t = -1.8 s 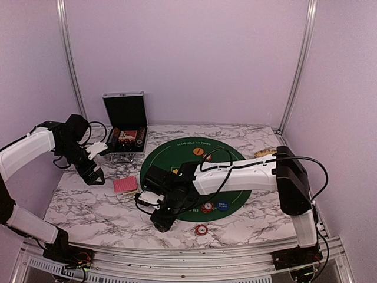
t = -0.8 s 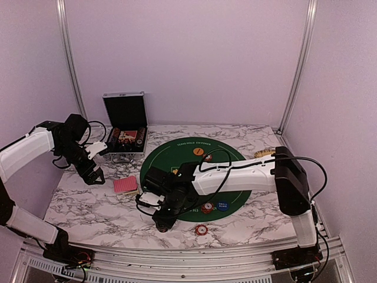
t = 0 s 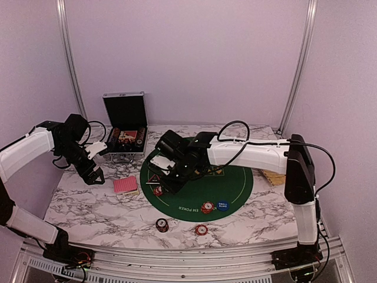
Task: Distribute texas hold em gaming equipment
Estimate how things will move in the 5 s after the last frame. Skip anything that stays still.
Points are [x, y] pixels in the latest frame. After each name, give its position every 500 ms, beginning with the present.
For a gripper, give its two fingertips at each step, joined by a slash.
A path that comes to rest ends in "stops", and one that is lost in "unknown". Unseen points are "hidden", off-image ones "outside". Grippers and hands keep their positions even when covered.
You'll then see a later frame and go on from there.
robot's right gripper: [164, 192]/[170, 186] [167, 177]/[174, 172] [166, 182]/[173, 178] [164, 184]/[172, 179] [164, 180]/[172, 174] [156, 205]/[167, 192] [156, 226]/[165, 211] [156, 230]/[163, 218] [157, 230]/[162, 220] stops

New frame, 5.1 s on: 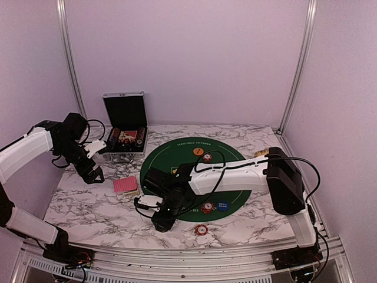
black poker chips: hidden hidden [172, 190] hidden hidden hidden hidden [218, 160] stops
robot's right gripper: [158, 230]/[162, 222] [157, 228]/[161, 220] [159, 216]/[163, 208] [195, 170]/[202, 166] [214, 163]/[221, 161] [215, 161]/[222, 159] [213, 160]/[222, 158] [208, 151]/[218, 147] [164, 212]/[173, 198] [156, 231]/[163, 216] [156, 234]/[161, 221]

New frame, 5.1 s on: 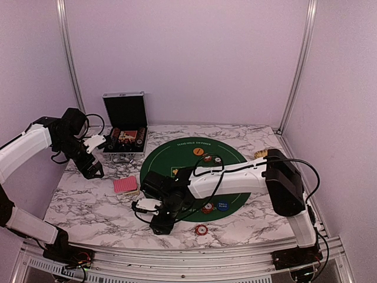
black poker chips: hidden hidden [162, 223] [179, 207] [190, 209] stops
robot's left gripper: [92, 160]/[103, 176] [92, 160]/[103, 176] [92, 160]/[103, 175] [92, 159]/[103, 175] [92, 159]/[103, 175] [97, 168]/[105, 184] [109, 172]/[113, 189] [116, 174]/[117, 193] [119, 180]/[119, 197] stops
robot's right gripper: [156, 234]/[161, 221] [158, 231]/[161, 223] [159, 227]/[162, 219] [171, 210]/[175, 202] [187, 212]/[192, 206] [185, 214]/[194, 202] [173, 199]/[189, 184] [169, 192]/[186, 179] [170, 189]/[188, 178] [171, 189]/[189, 178] [173, 191]/[191, 180]

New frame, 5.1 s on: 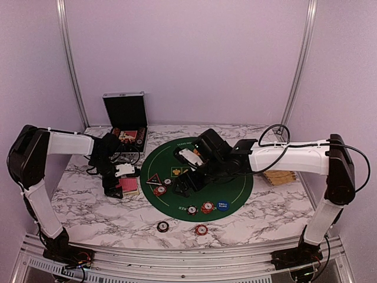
red-backed card deck: [125, 185] [125, 185] [125, 185] [125, 185] [125, 185] [125, 185] [126, 185] [126, 184] [126, 181] [129, 177] [134, 173]
red-backed playing card: [125, 183] [125, 183] [125, 183] [125, 183] [125, 183] [125, 183] [126, 183] [126, 183] [126, 181] [129, 176] [134, 173]
robot's left gripper: [120, 180]/[121, 198] [120, 180]/[121, 198] [118, 179]/[119, 197] [118, 180]/[119, 196] [119, 180]/[120, 197] [120, 181]/[120, 196] [120, 183]/[121, 195] [119, 182]/[120, 195] [119, 180]/[120, 192] [123, 175]/[124, 188] [130, 172]/[131, 186]
robot's right gripper: [173, 191]/[191, 180] [173, 191]/[191, 180] [174, 192]/[191, 181] [174, 192]/[191, 181] [174, 192]/[191, 181] [174, 193]/[191, 183] [174, 193]/[191, 183] [174, 192]/[190, 183] [173, 190]/[189, 183] [166, 178]/[179, 180] [152, 172]/[160, 179]

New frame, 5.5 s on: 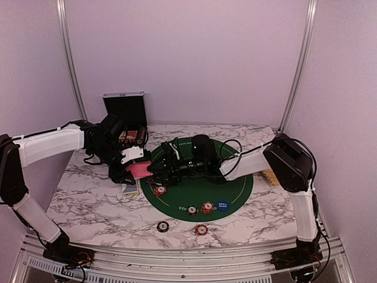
red-backed card deck: [138, 170] [141, 172] [144, 173] [147, 173] [151, 172] [154, 171] [154, 172] stops
red-backed playing card: [139, 170] [142, 171] [144, 172] [147, 172] [151, 172] [154, 170] [154, 172] stops
robot's left gripper: [134, 170]/[135, 184] [136, 171]/[137, 185] [138, 171]/[138, 185] [145, 166]/[145, 188] [150, 166]/[149, 186] [151, 166]/[151, 182] [154, 166]/[153, 181] [152, 164]/[150, 185] [152, 168]/[150, 183] stops
robot's right gripper: [149, 169]/[153, 178] [147, 167]/[150, 175] [146, 170]/[147, 172] [147, 172]/[147, 173] [147, 171]/[147, 173] [148, 168]/[149, 171] [148, 168]/[148, 170] [150, 172]/[150, 174] [150, 173]/[151, 175] [150, 172]/[152, 179] [149, 173]/[152, 180]

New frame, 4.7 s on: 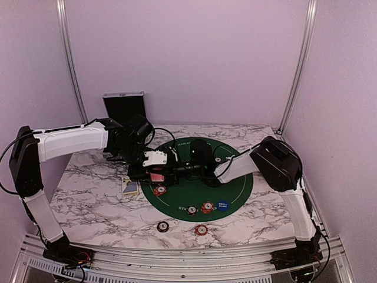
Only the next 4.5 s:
red-backed card deck: [155, 175] [154, 174] [153, 174] [152, 174] [151, 174] [151, 173] [151, 174] [151, 174] [149, 175] [143, 175]
red-backed playing card: [155, 175] [154, 174] [153, 173] [152, 173] [152, 172] [152, 172] [152, 173] [152, 173] [155, 173] [162, 170]
robot's left gripper: [152, 168]/[151, 183] [151, 168]/[150, 182] [148, 168]/[148, 183] [147, 169]/[146, 183] [146, 169]/[146, 184] [146, 170]/[146, 184] [145, 170]/[145, 184] [145, 170]/[145, 185] [144, 171]/[144, 185] [139, 170]/[139, 184]
robot's right gripper: [149, 171]/[151, 178] [149, 173]/[153, 179] [151, 174]/[156, 179] [154, 173]/[157, 177] [156, 172]/[159, 176] [158, 172]/[160, 174] [159, 172]/[161, 174] [160, 173]/[161, 174] [162, 173]/[162, 173] [171, 170]/[171, 170]

